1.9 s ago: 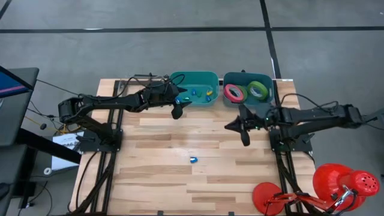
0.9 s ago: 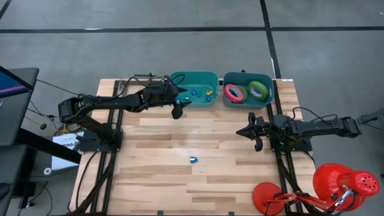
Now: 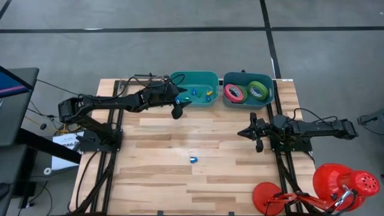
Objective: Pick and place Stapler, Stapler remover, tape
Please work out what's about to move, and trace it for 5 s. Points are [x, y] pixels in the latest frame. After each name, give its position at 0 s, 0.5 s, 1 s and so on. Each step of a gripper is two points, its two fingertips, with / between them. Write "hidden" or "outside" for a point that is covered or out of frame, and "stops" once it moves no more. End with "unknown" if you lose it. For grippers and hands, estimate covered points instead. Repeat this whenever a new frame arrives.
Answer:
robot's left gripper: [188, 91]/[192, 102] [188, 91]/[192, 102] [188, 91]/[192, 102] [190, 92]/[194, 103] [194, 96]/[196, 108] [186, 104]/[190, 116] [191, 106]/[193, 119] [190, 119]/[191, 133] [196, 143]/[196, 157] [194, 153]/[195, 166] [193, 154]/[193, 167]

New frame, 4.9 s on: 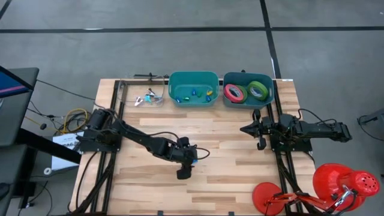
robot's left gripper: [193, 154]/[193, 167] [193, 154]/[194, 166] [195, 149]/[196, 161] [196, 141]/[198, 154] [194, 144]/[196, 156] [189, 152]/[191, 165] [191, 150]/[192, 165] [195, 152]/[196, 167] [194, 154]/[195, 166] [194, 157]/[195, 164] [194, 158]/[195, 163]

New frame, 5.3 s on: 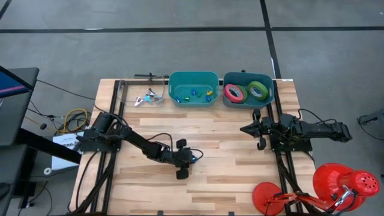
blue mini stapler: [194, 160] [197, 150] [197, 121] [185, 87] [183, 87] [181, 87] stops
robot's left gripper: [194, 158]/[195, 163] [197, 154]/[197, 158] [199, 121]/[200, 125] [186, 86]/[188, 89] [184, 86]/[189, 93] [191, 102]/[195, 111] [196, 123]/[197, 128] [180, 130]/[180, 130] [164, 144]/[164, 144] [158, 147]/[158, 147] [156, 146]/[156, 146]

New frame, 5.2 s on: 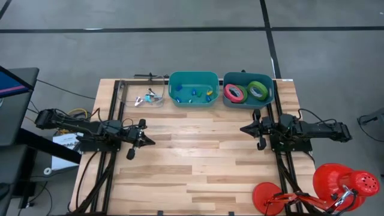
robot's left gripper: [155, 144]/[155, 144] [152, 142]/[152, 143] [152, 134]/[152, 135] [152, 127]/[152, 127] stops

